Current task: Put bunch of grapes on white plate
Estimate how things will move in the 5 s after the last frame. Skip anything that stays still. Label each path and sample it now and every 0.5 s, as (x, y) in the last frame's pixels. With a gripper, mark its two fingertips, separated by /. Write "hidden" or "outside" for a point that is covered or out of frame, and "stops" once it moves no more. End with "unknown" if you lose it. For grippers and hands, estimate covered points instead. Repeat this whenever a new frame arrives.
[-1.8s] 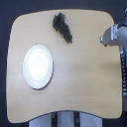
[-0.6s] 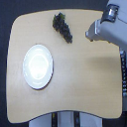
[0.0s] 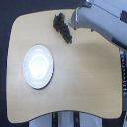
bunch of dark grapes: (62, 27) (62, 27) (62, 27) (62, 27) (63, 27) (63, 27) (63, 28) (64, 28) (64, 29) stops
robot gripper: (75, 29)/(92, 30) (64, 19)/(80, 21) (56, 17)/(71, 18) (53, 19)/(68, 20) (54, 20)/(67, 21) (55, 21)/(66, 22) (56, 20)/(65, 21) (58, 20)/(63, 21) (59, 20)/(62, 20) (59, 21)/(62, 21) (59, 21)/(61, 22)

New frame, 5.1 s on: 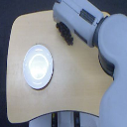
bunch of dark grapes: (64, 30) (61, 22) (57, 27) (51, 39) (42, 58) (36, 67) (36, 67) (38, 67) stops
robot gripper: (59, 21)/(61, 22) (57, 15)/(59, 16) (53, 20)/(55, 20) (46, 31)/(49, 32) (37, 52)/(40, 52) (31, 61)/(34, 61) (31, 61)/(33, 61) (33, 60)/(36, 60) (33, 60)/(37, 60) (32, 61)/(38, 62) (30, 62)/(40, 62)

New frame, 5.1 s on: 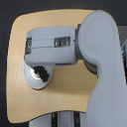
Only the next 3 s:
robot gripper: (29, 62)/(41, 63) (28, 56)/(41, 57) (26, 47)/(42, 48) (29, 36)/(46, 37) (43, 29)/(60, 31) (61, 25)/(78, 27) (75, 23)/(92, 25)

